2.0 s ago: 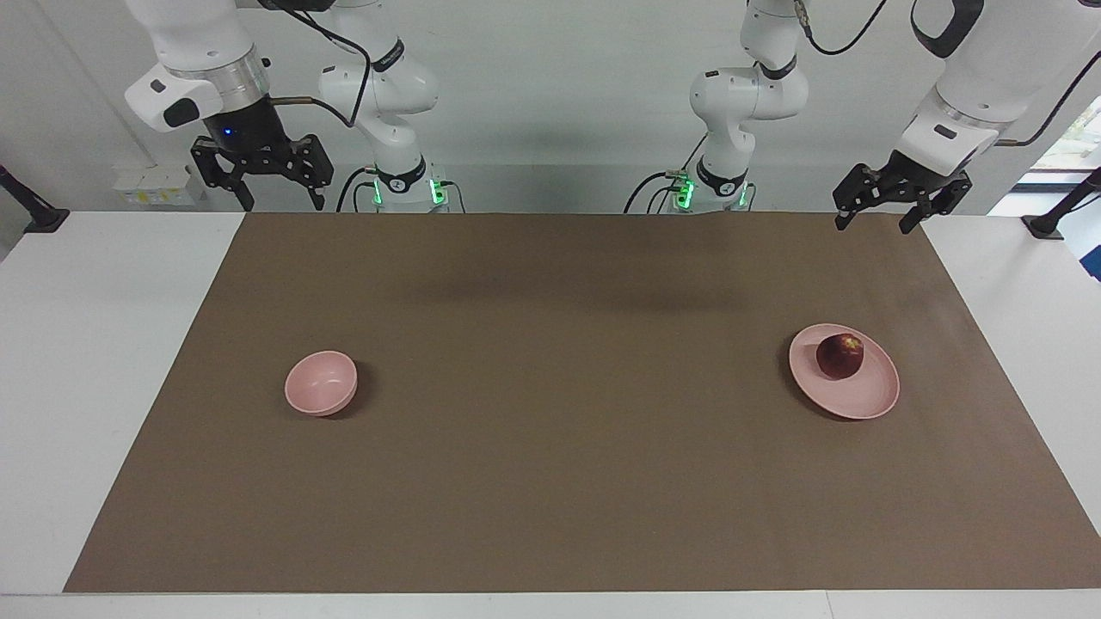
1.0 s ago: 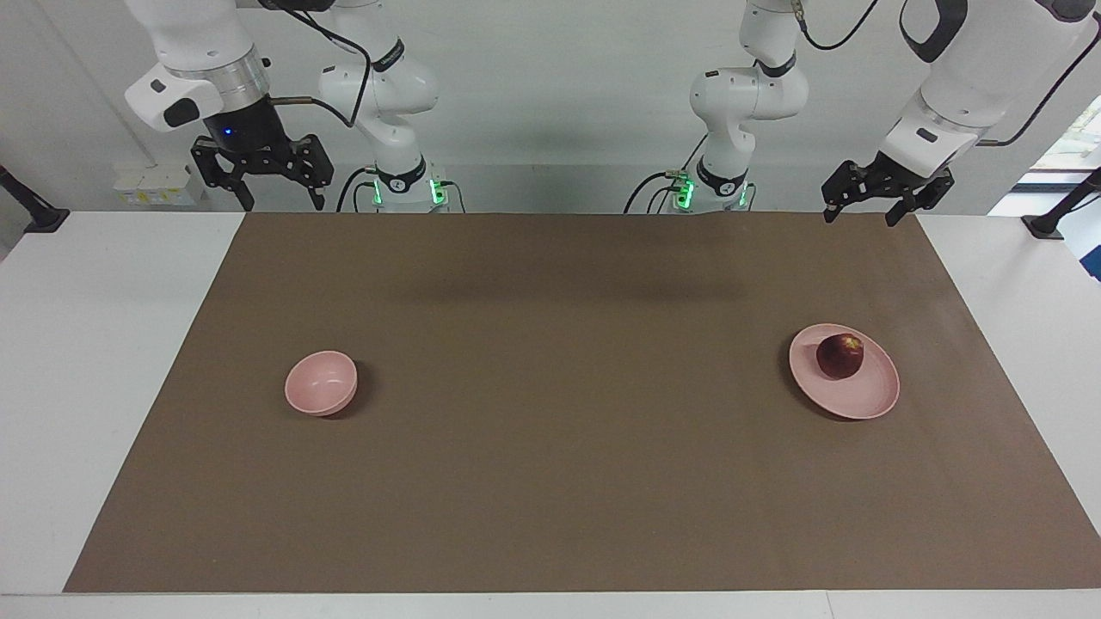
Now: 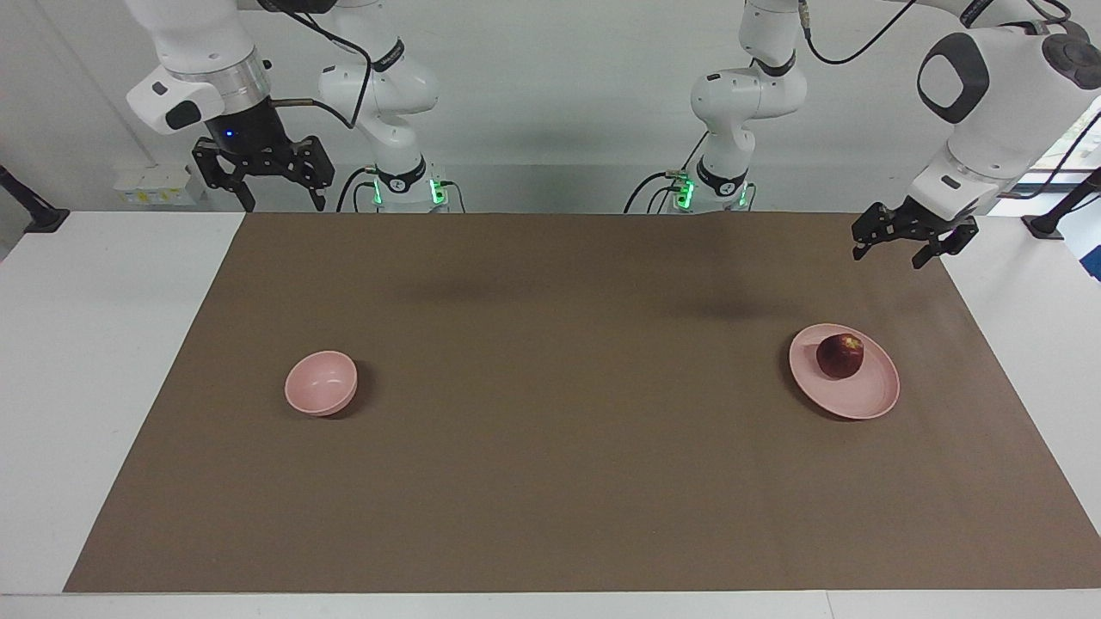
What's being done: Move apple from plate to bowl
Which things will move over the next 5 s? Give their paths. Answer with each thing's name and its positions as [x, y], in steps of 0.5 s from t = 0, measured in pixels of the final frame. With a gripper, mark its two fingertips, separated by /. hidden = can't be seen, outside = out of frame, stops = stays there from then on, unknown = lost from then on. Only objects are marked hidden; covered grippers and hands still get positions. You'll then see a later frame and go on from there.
red apple: [840, 356] [840, 356] [840, 356] [840, 356] [842, 356] [841, 338] [786, 315] [697, 285] [591, 269] [558, 261] [539, 236]
robot's left gripper: [848, 277]/[901, 287] [834, 320]/[883, 332] [820, 342]/[867, 353] [815, 356]/[852, 365] [825, 352]/[862, 361] [810, 331]/[841, 335] [748, 316]/[766, 309] [676, 292]/[686, 276] [580, 283]/[594, 263] [540, 272]/[554, 249] [523, 248]/[537, 222]
robot's right gripper: [267, 222]/[330, 219] [298, 267]/[357, 266] [348, 287]/[402, 289] [376, 270]/[428, 271] [387, 268]/[438, 266] [404, 258]/[442, 262] [428, 248]/[462, 260] [452, 261]/[488, 251] [472, 226]/[498, 196] [471, 219]/[494, 184] [473, 237]/[491, 197]

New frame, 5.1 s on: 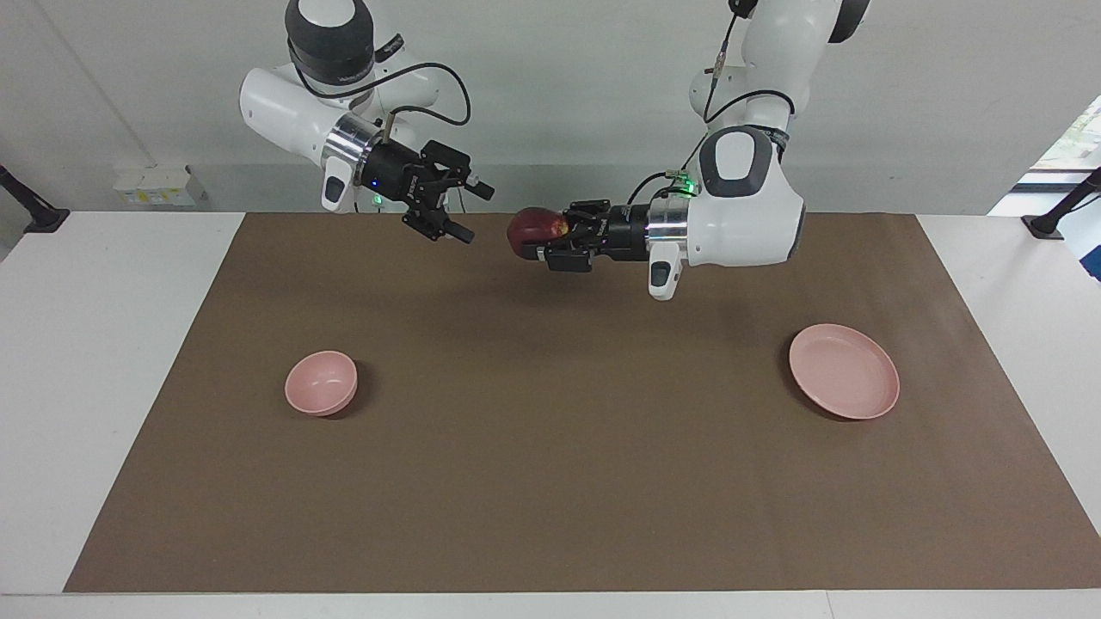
red apple: [537, 232] [512, 217] [488, 211] [485, 208] [490, 206] [481, 210] [421, 238] [312, 317] [308, 354] [313, 371] [316, 379]
robot's left gripper: [522, 247]/[536, 221] [489, 229]/[504, 203] [466, 220]/[482, 196] [467, 221]/[483, 196] [492, 247]/[511, 217] [570, 284]/[592, 258] [647, 299]/[673, 275] [730, 310]/[756, 283] [778, 316]/[817, 297] [832, 307]/[885, 302] [832, 302]/[887, 298]
robot's right gripper: [473, 237]/[491, 197] [482, 235]/[501, 195] [482, 237]/[500, 199] [484, 236]/[499, 204] [489, 232]/[503, 202] [454, 246]/[472, 221] [346, 281]/[379, 270] [281, 338]/[327, 333] [279, 368]/[328, 363] [290, 385]/[338, 380] [291, 389]/[338, 384]

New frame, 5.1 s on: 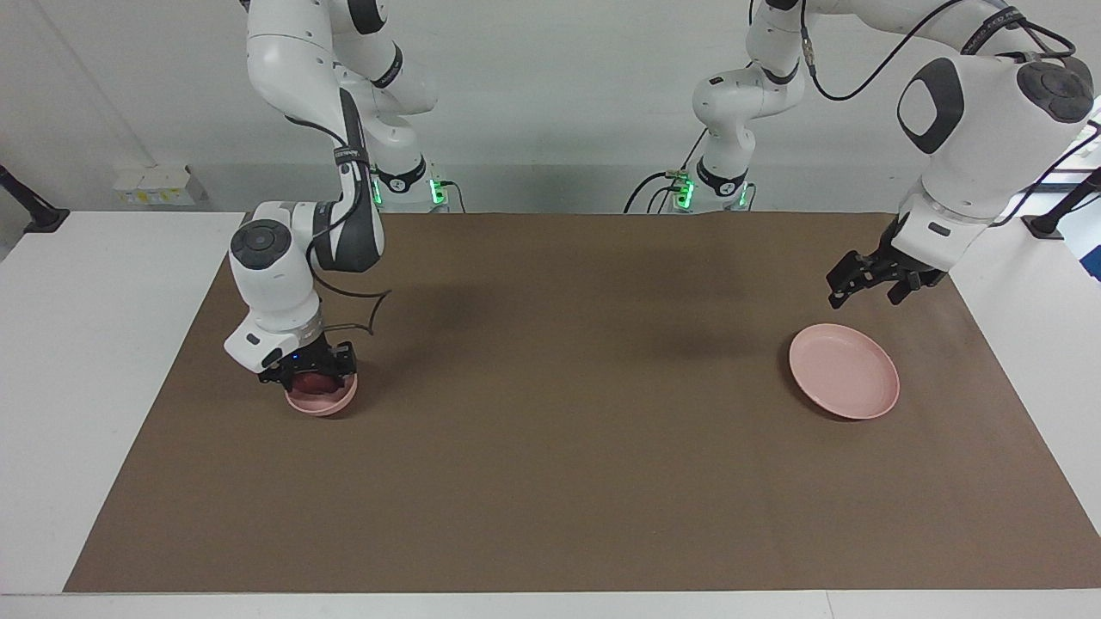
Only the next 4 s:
robot's left gripper: [832, 302]/[887, 298] [808, 299]/[864, 298] [819, 262]/[879, 262] [824, 250]/[885, 251] [825, 249]/[886, 250] [826, 249]/[887, 250] [828, 249]/[888, 250] [839, 237]/[900, 237] [853, 233]/[914, 232]
robot's right gripper: [290, 390]/[338, 385] [290, 391]/[337, 387] [288, 390]/[338, 386] [283, 385]/[337, 383] [265, 316]/[323, 317] [288, 245]/[346, 250] [300, 222]/[358, 228] [239, 186]/[301, 188] [223, 193]/[286, 191]

